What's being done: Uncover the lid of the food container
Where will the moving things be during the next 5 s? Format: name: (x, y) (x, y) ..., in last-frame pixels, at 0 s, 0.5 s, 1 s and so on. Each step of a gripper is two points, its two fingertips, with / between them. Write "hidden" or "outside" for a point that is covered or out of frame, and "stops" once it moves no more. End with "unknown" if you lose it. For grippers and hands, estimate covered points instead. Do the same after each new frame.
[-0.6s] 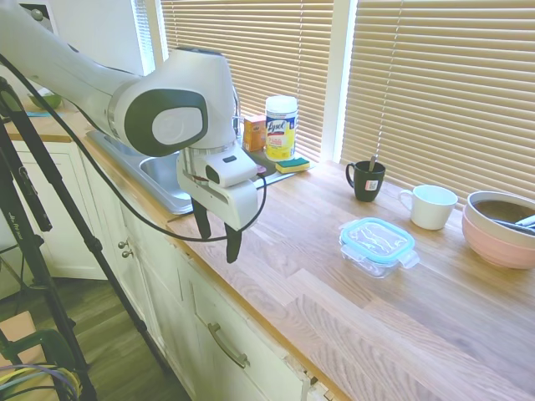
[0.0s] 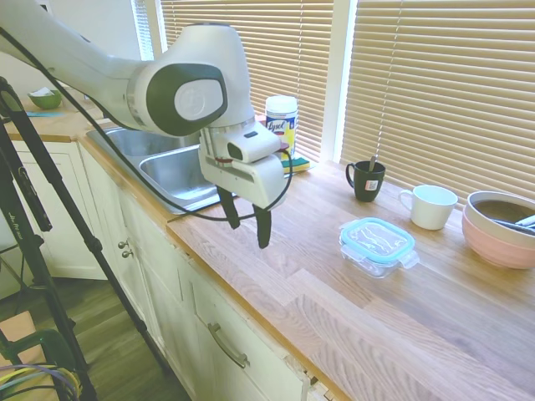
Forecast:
clear lid with blue rim: (377, 241) (377, 241) (377, 241) (377, 241) (377, 241) (377, 241) (378, 240) (379, 239) (381, 238) (396, 225) (413, 211)
gripper: (268, 238)/(242, 223) (316, 208)/(291, 205) (347, 201)/(323, 208) (349, 210)/(329, 223) (355, 211)/(337, 228) (359, 214)/(342, 233) (358, 215)/(345, 231) (351, 218)/(346, 225) (348, 219)/(347, 220) (360, 201)/(360, 201) (397, 195)/(397, 195)

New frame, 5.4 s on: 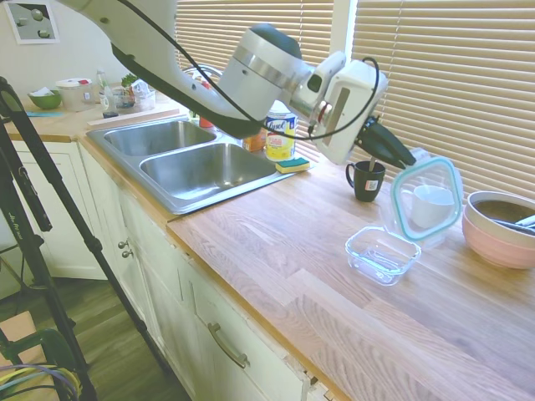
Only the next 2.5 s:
clear lid with blue rim: (426, 199) (357, 163) (304, 170) (275, 190) (280, 206) (293, 221)
gripper: (409, 165)/(409, 165) (350, 123)/(350, 123) (305, 143)/(305, 143) (278, 158)/(278, 158) (298, 212)/(298, 212) (312, 230)/(312, 230)

